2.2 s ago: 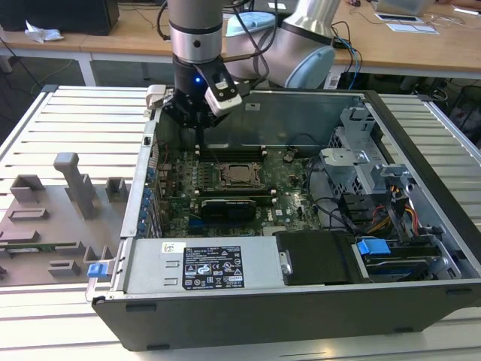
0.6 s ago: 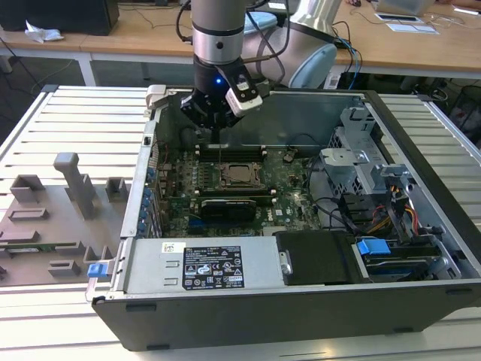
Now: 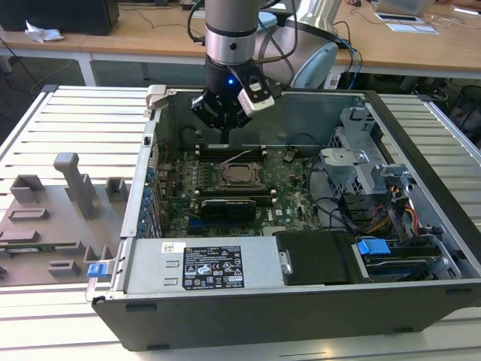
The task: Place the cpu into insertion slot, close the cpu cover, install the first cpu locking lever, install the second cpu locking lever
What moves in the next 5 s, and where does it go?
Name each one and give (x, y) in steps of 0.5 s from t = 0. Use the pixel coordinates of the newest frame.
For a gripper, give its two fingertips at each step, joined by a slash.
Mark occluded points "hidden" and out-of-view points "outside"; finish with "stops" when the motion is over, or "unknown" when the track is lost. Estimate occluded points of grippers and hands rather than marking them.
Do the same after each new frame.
gripper: (224, 143)/(224, 143) (233, 143)/(233, 143) (237, 143)/(237, 143) (241, 143)/(241, 143) (246, 143)/(245, 143) (249, 144)/(248, 144) (251, 144)/(251, 144) (251, 146)/(251, 146) (245, 147)/(245, 147) (237, 151)/(237, 151) (234, 155)/(234, 155)

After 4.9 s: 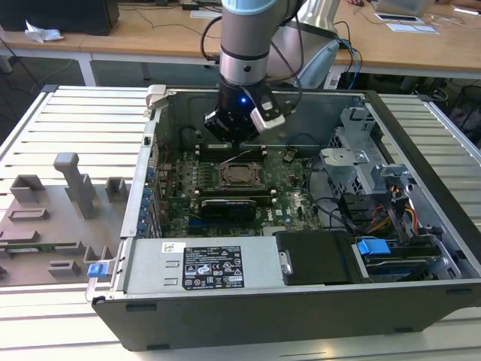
gripper: (235, 154)/(234, 154) (234, 156)/(234, 156) (234, 155)/(233, 155) (235, 157)/(234, 157) (240, 158)/(240, 158) (244, 160)/(244, 160) (246, 162)/(246, 162) (247, 164)/(246, 164) (247, 163)/(247, 163) (248, 163)/(247, 163) (248, 159)/(248, 159)

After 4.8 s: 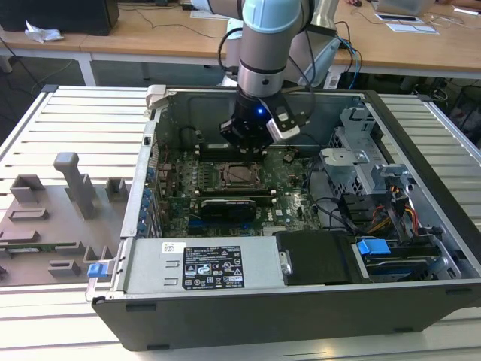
gripper: (248, 160)/(248, 160) (249, 160)/(248, 160) (250, 168)/(249, 168) (250, 171)/(250, 171) (250, 173)/(250, 173) (251, 170)/(251, 170) (251, 166)/(251, 166) (252, 162)/(252, 162) (253, 156)/(252, 156) stops

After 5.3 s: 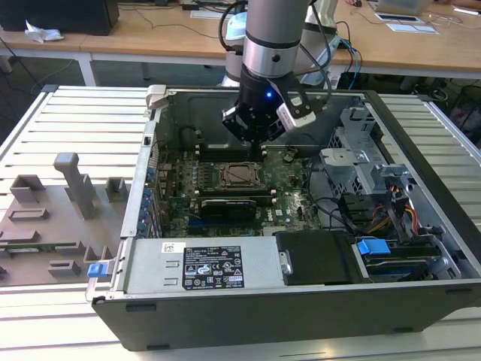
gripper: (253, 155)/(253, 155) (254, 162)/(254, 162) (255, 169)/(255, 169) (255, 165)/(254, 165) (254, 166)/(254, 166) (253, 172)/(253, 172) (253, 176)/(253, 176) (250, 178)/(250, 178) (246, 180)/(246, 180) (241, 183)/(241, 183) (232, 185)/(231, 185)

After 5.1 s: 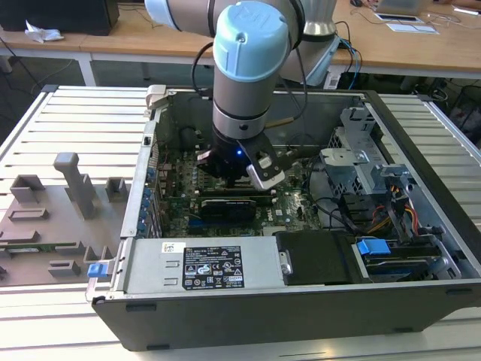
gripper: (231, 185)/(230, 185) (227, 187)/(227, 187) (221, 188)/(220, 188) (216, 187)/(215, 187) (216, 187)/(216, 187) (217, 188)/(216, 188) (217, 185)/(216, 185) (218, 177)/(218, 177) (227, 177)/(226, 177) (238, 179)/(237, 179) (245, 179)/(244, 179)

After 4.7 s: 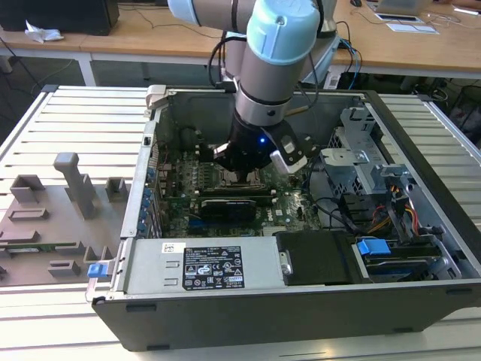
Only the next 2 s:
gripper: (242, 179)/(242, 179) (245, 177)/(245, 177) (245, 173)/(245, 173) (247, 159)/(246, 159) (247, 157)/(247, 157)

